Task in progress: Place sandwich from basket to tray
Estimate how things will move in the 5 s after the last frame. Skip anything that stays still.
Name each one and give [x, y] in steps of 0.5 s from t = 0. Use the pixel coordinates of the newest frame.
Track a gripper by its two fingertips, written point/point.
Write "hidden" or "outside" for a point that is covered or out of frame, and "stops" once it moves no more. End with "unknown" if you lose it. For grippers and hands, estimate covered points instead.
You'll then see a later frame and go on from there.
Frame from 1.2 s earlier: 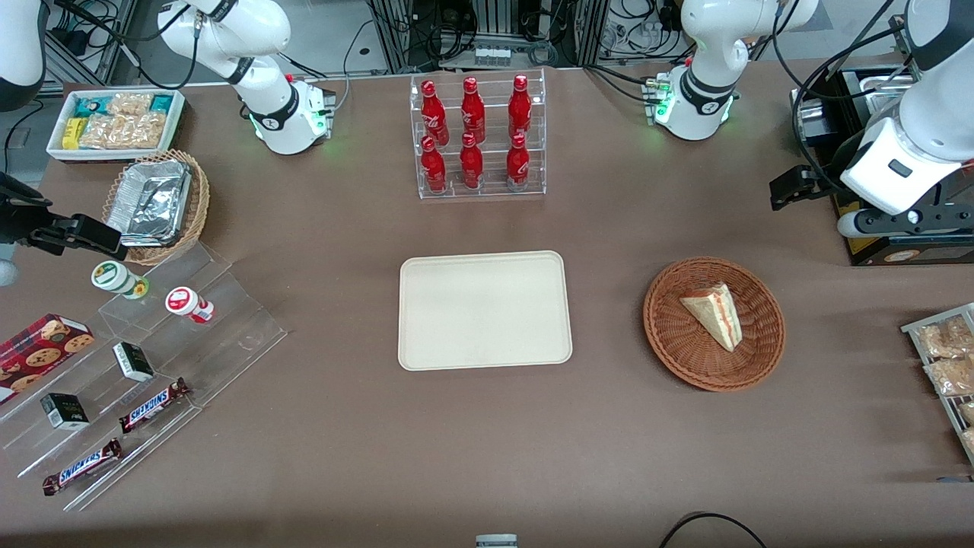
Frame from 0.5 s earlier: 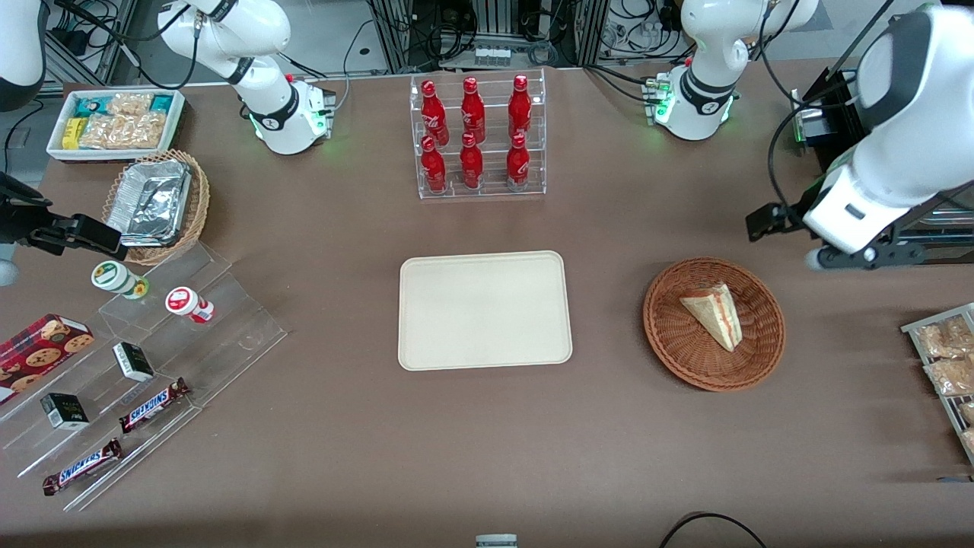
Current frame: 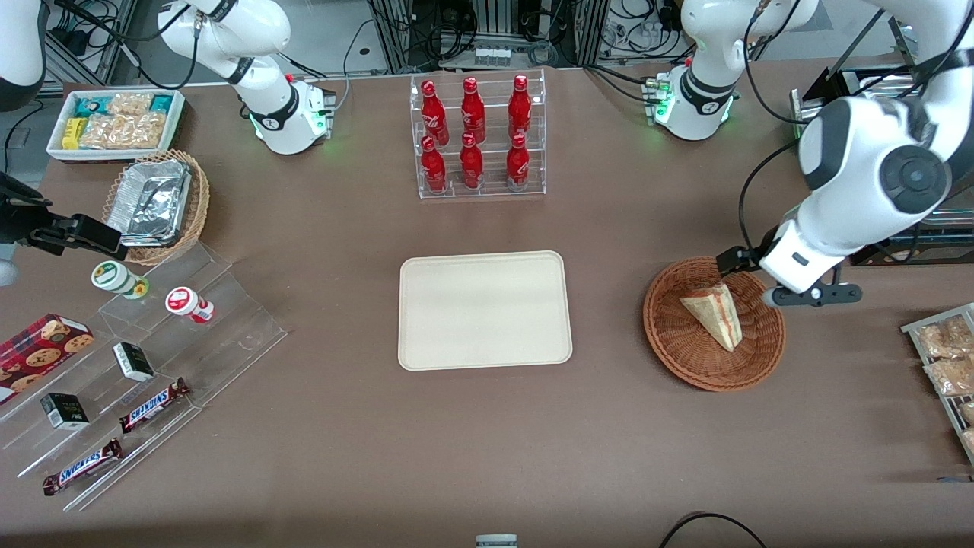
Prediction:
triangular sandwich: [714, 315] [714, 315] [714, 315] [714, 315] [714, 315] [714, 315] [714, 315] [714, 317] [713, 316] [680, 311] [599, 310]
gripper: [725, 272]/[774, 269] [711, 283]/[757, 281] [712, 294]/[752, 279] [714, 297]/[747, 272] [709, 297]/[741, 272] [700, 309]/[731, 285] [696, 312]/[726, 289] [703, 308]/[719, 295] [712, 302]/[720, 296] [678, 290]/[685, 287] [590, 282]/[597, 280]

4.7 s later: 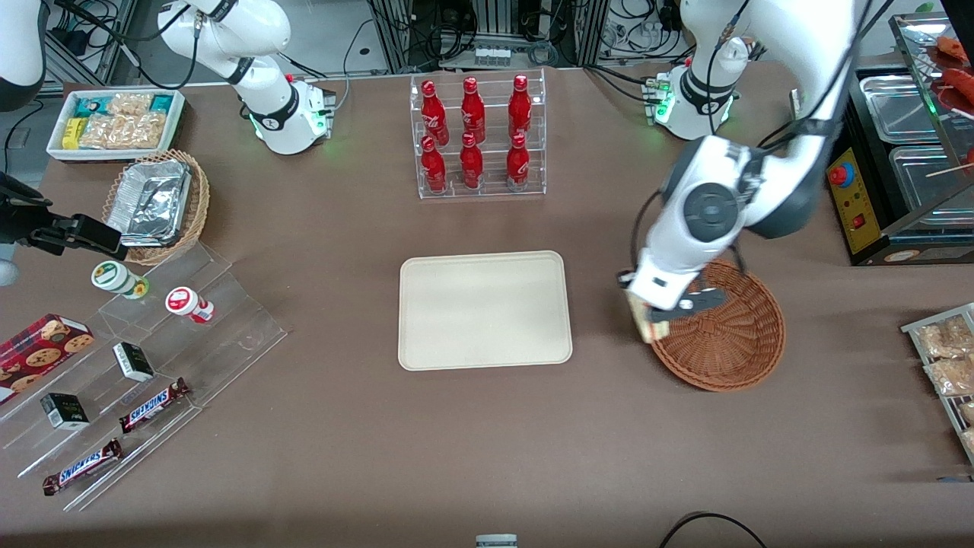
triangular sandwich: [648, 311] [559, 309] [514, 307] [503, 307] [491, 306] stops
gripper: [641, 285]/[648, 282] [548, 283]/[555, 282] [505, 288]/[512, 287] [490, 284]/[497, 283] [484, 287]/[490, 286] [475, 291]/[495, 286] [460, 286]/[502, 277] [489, 280]/[535, 273] [561, 290]/[611, 288] [640, 272]/[693, 276] [721, 243]/[778, 248]

